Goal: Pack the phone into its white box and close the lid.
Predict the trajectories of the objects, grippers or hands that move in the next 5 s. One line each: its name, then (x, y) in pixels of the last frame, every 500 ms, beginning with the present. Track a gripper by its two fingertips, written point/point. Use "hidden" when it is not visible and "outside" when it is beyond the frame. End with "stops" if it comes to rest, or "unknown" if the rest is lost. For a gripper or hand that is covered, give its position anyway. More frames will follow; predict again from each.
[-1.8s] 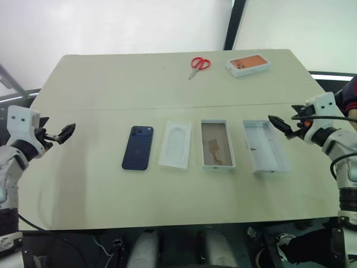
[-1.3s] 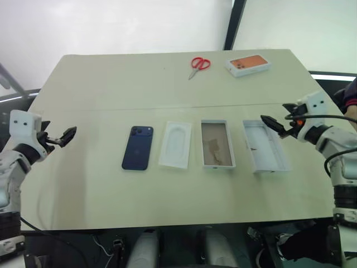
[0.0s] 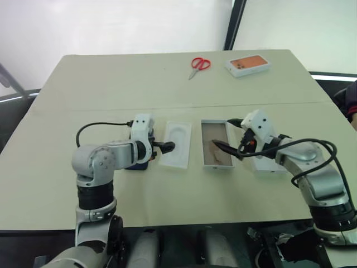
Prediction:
white moulded insert tray: (176, 145) (177, 145) (182, 128) (190, 121) (201, 136) (206, 139) (211, 143) (215, 145) stops
left gripper: (175, 145)/(160, 147) (170, 143)/(166, 150) (170, 128)/(170, 133) (177, 121)/(176, 123) (189, 132)/(186, 134) (186, 133)/(178, 134) (183, 134)/(170, 134) (166, 138)/(151, 134) (164, 153)/(151, 141) (162, 169)/(151, 147) (165, 170)/(153, 149)
right gripper: (212, 140)/(227, 121) (213, 139)/(228, 119) (220, 136)/(235, 116) (231, 132)/(247, 112) (237, 132)/(254, 113) (234, 132)/(247, 117) (230, 132)/(240, 120) (223, 130)/(226, 126) (216, 130)/(218, 127) (209, 130)/(210, 128) (211, 135)/(213, 134)

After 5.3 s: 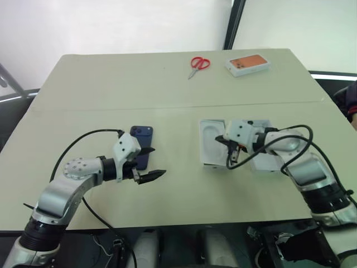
dark blue phone: (138, 148) (138, 148) (138, 148) (138, 148) (138, 148) (138, 148) (137, 147) (136, 146) (134, 146) (135, 145) (144, 142)
left gripper: (166, 171)/(155, 149) (167, 170)/(156, 149) (165, 166)/(153, 146) (134, 136)/(115, 132) (127, 137)/(113, 142) (130, 144)/(118, 148) (138, 146)/(126, 152) (146, 148)/(134, 154) (144, 148)/(134, 153) (136, 146)/(134, 150) (140, 143)/(138, 146)
right gripper: (215, 139)/(216, 137) (222, 152)/(223, 151) (214, 144)/(215, 142) (184, 138)/(185, 136) (173, 143)/(174, 141) (170, 147)/(171, 145) (159, 149)/(160, 148) (149, 151)/(149, 149) (148, 151)/(148, 149) (156, 147)/(157, 145) (179, 146)/(180, 141)

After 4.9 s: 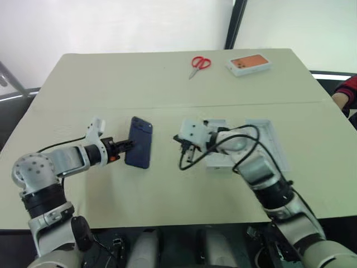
dark blue phone: (139, 142) (163, 142) (160, 141) (152, 130) (148, 124) (156, 126) (138, 128) (144, 130) (169, 134) (182, 141) (182, 144)
white moulded insert tray: (216, 143) (216, 143) (218, 142) (196, 141) (182, 143) (182, 143) stops
white box base with brown interior: (218, 145) (218, 145) (218, 145) (196, 145) (183, 146) stops
left gripper: (135, 143)/(133, 146) (158, 143)/(157, 146) (156, 142)/(154, 145) (147, 132)/(145, 135) (143, 126)/(142, 129) (152, 128)/(150, 131) (133, 129)/(131, 133) (139, 132)/(138, 135) (164, 135)/(162, 138) (178, 140)/(176, 144) (178, 143)/(176, 147)
right gripper: (173, 138)/(174, 137) (205, 176)/(205, 156) (209, 169)/(209, 166) (187, 170)/(188, 164) (177, 170)/(178, 155) (186, 149)/(189, 135) (177, 135)/(178, 133) (180, 142)/(181, 140) (204, 131)/(205, 129) (214, 128)/(215, 126) (213, 128)/(214, 127)

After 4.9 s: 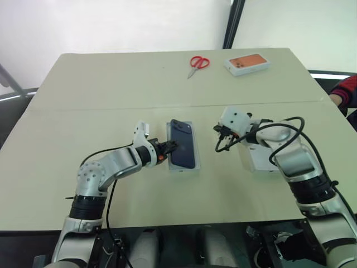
dark blue phone: (182, 144) (182, 145) (182, 145) (182, 145) (186, 146) (209, 150) (219, 153) stops
white box base with brown interior: (183, 146) (183, 146) (183, 146) (183, 146) (187, 147) (210, 151) (220, 154) stops
white box lid with blue phone picture: (266, 146) (266, 146) (266, 146) (266, 146) (266, 146) (269, 148) (269, 148) (269, 148) (269, 148) (262, 136) (205, 121)
left gripper: (178, 143)/(177, 147) (178, 137)/(168, 145) (151, 142)/(146, 145) (152, 146)/(151, 148) (169, 146)/(168, 148) (193, 150)/(192, 151) (203, 153)/(202, 154) (182, 146)/(181, 148) (184, 150)/(183, 151) (184, 154)/(183, 156) (162, 133)/(161, 135)
right gripper: (213, 128)/(214, 127) (211, 129)/(212, 127) (210, 129)/(211, 127) (204, 143)/(205, 141) (202, 148)/(203, 147) (224, 152)/(225, 151) (235, 155)/(235, 154) (239, 149)/(251, 132) (243, 150)/(257, 147) (246, 136)/(248, 139) (198, 122)/(200, 124)

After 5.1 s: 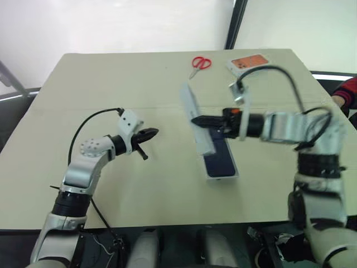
white box lid with blue phone picture: (197, 119) (185, 142) (192, 145) (209, 151) (213, 152) (213, 152) (215, 151) (217, 151) (219, 151) (220, 152) (222, 153)
left gripper: (158, 130)/(158, 132) (161, 142)/(160, 143) (176, 146)/(176, 147) (186, 140)/(186, 141) (184, 142)/(183, 143) (193, 156)/(192, 158) (196, 155)/(195, 156) (199, 153)/(198, 155) (202, 153)/(200, 154) (204, 148)/(203, 150) (209, 131)/(208, 133)
right gripper: (191, 120)/(193, 122) (178, 137)/(180, 139) (196, 128)/(204, 136) (224, 127)/(239, 120) (233, 132)/(239, 126) (229, 143)/(230, 141) (231, 147)/(232, 145) (233, 151)/(234, 149) (235, 154)/(235, 152) (236, 155)/(236, 154) (234, 160)/(235, 158)

